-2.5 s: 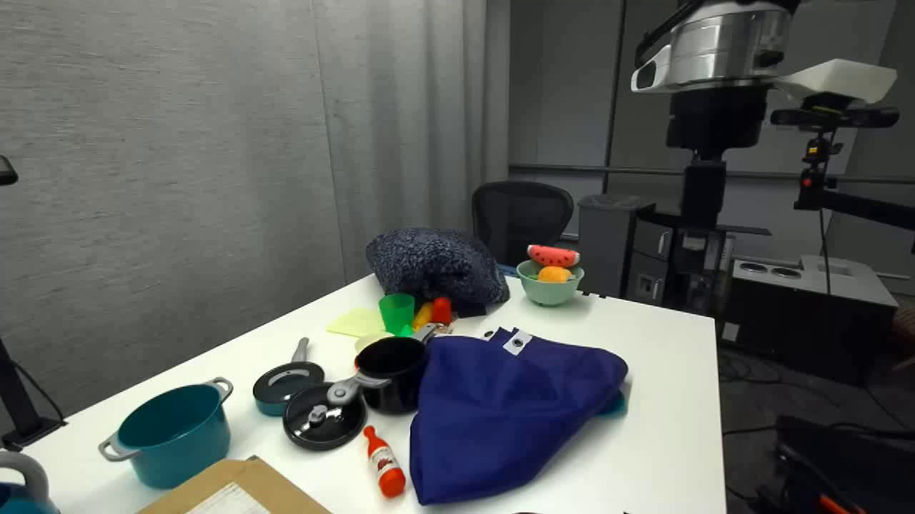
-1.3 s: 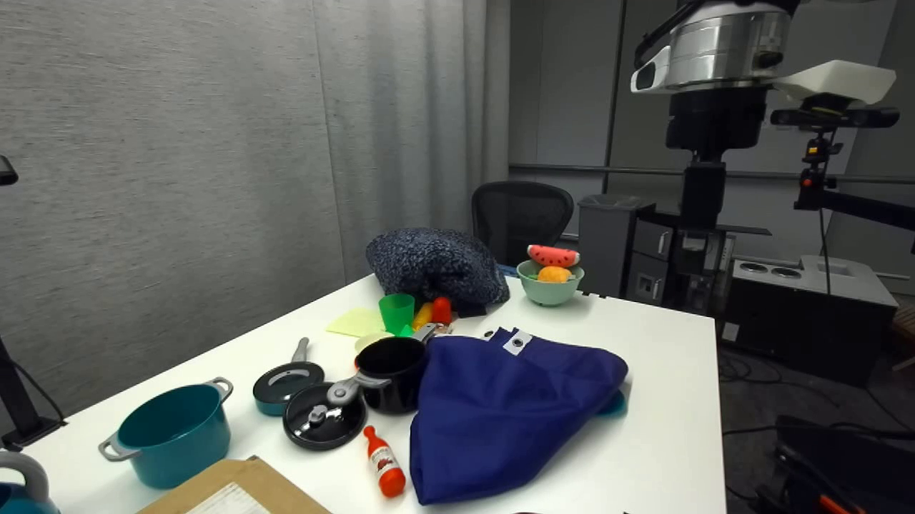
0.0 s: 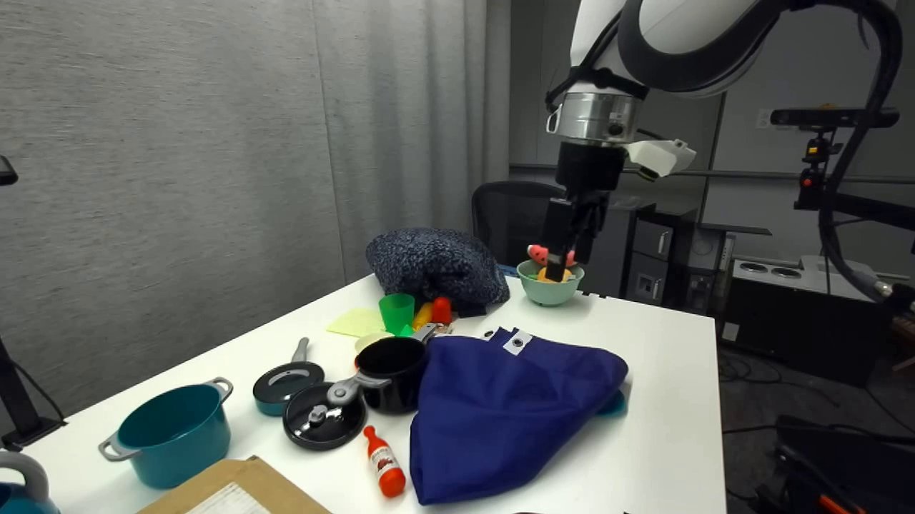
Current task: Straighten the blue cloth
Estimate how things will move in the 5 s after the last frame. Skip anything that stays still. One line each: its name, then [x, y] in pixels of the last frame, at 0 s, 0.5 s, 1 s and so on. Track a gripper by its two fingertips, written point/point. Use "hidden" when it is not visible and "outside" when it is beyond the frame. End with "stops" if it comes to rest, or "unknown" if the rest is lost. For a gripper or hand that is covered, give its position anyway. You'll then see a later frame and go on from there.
blue cloth: [503, 408] [503, 408] [503, 408] [503, 408] [503, 411] [503, 424] [499, 438] [497, 435] [490, 442] stops
gripper: [581, 262]/[556, 278] [579, 261]/[555, 277] [572, 272]/[547, 290] [523, 361]/[503, 391] [517, 400]/[511, 427] [513, 451]/[513, 456] [522, 473]/[523, 475] [520, 426]/[521, 428] [516, 445]/[517, 446] [519, 473]/[521, 476] [511, 480]/[521, 498]

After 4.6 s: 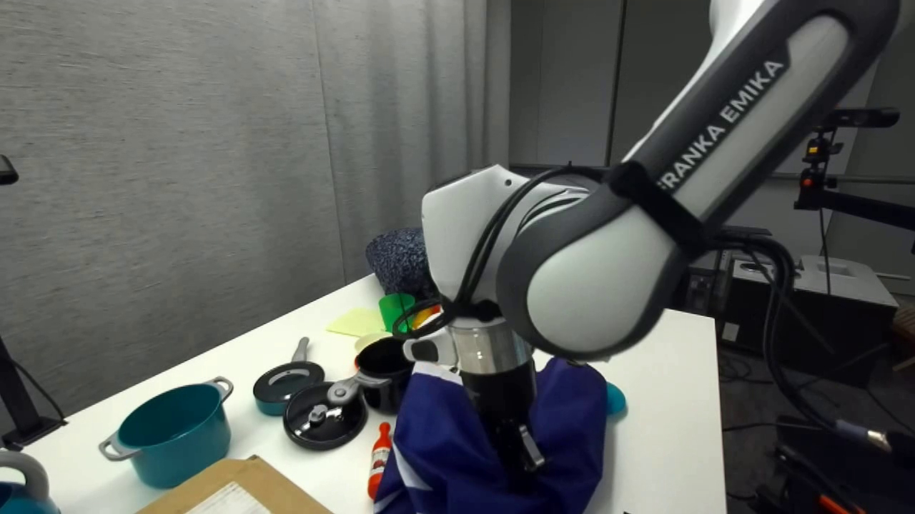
blue cloth: [492, 450] [490, 448] [488, 443] [488, 441] [488, 441] [488, 441] [488, 441] [488, 441] [485, 441] [469, 444] [458, 448]
gripper: [519, 486]/[521, 489] [506, 463]/[518, 488] [502, 383]/[500, 426] [485, 382]/[460, 413] [473, 368]/[441, 383] [456, 355]/[424, 364] [438, 377]/[414, 385] [425, 388]/[421, 390] [414, 397]/[413, 397] [365, 436]/[364, 436] [327, 498]/[327, 498]

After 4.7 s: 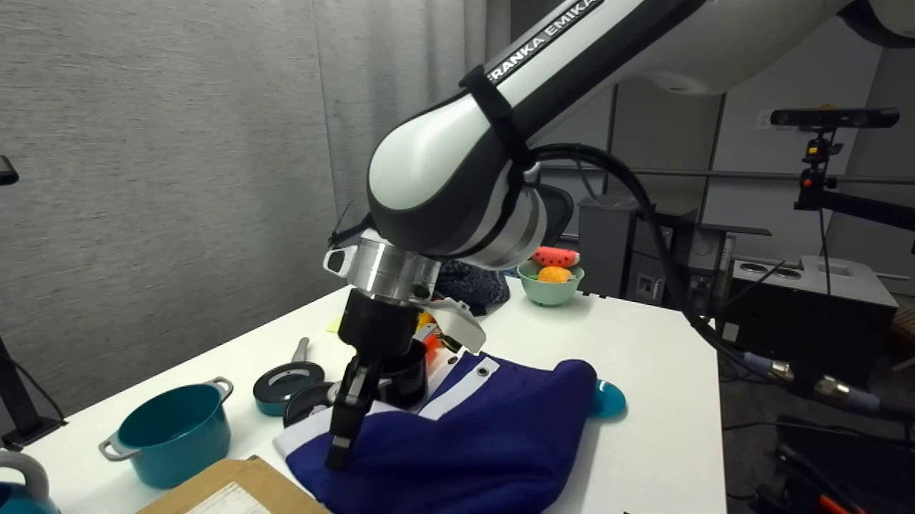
gripper: [339, 463]/[338, 463] [335, 508]/outside [357, 440]/[352, 487] [428, 453]/[440, 508] [464, 461]/[500, 510] [463, 504]/outside outside [468, 506]/outside [474, 501]/outside [476, 502]/outside [467, 440]/[507, 498]

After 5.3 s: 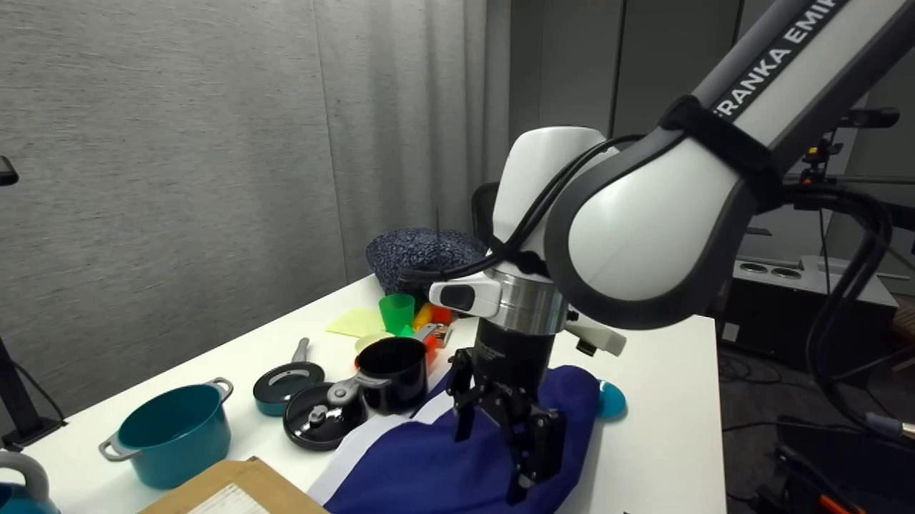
blue cloth: [462, 453] [462, 453] [462, 453] [462, 453] [462, 453] [462, 453] [462, 453] [464, 454] [466, 456] [471, 458] [480, 461]
gripper: [462, 440]/[513, 496] [469, 465]/[541, 512] [487, 452]/[562, 490] [492, 441]/[566, 477] [488, 447]/[565, 480] outside outside outside outside outside outside

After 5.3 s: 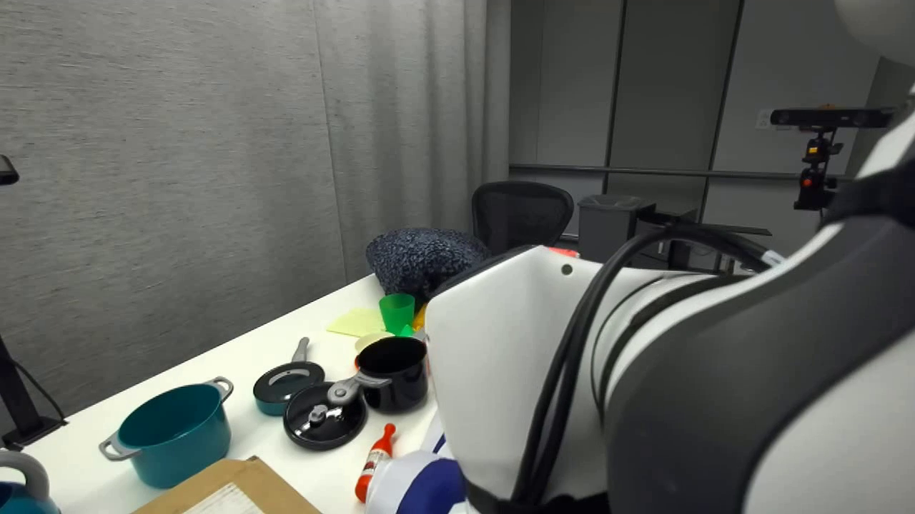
cardboard box with label: [232, 497] [232, 497] [217, 494] [188, 490] [159, 485] [142, 482] [139, 482] [138, 481] [144, 481] stops
gripper: outside outside outside outside outside outside outside outside outside outside [419, 491]/outside

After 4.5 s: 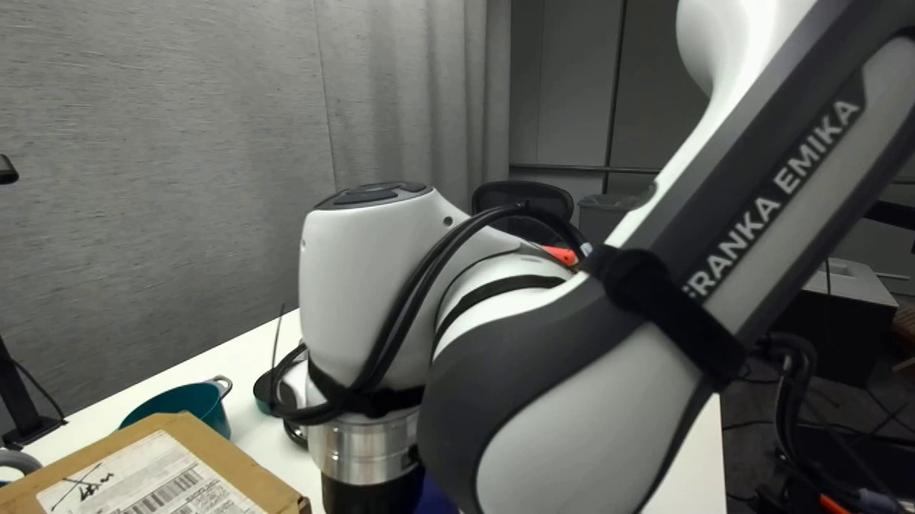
gripper: outside [420, 490]/outside outside outside outside outside outside outside outside outside outside

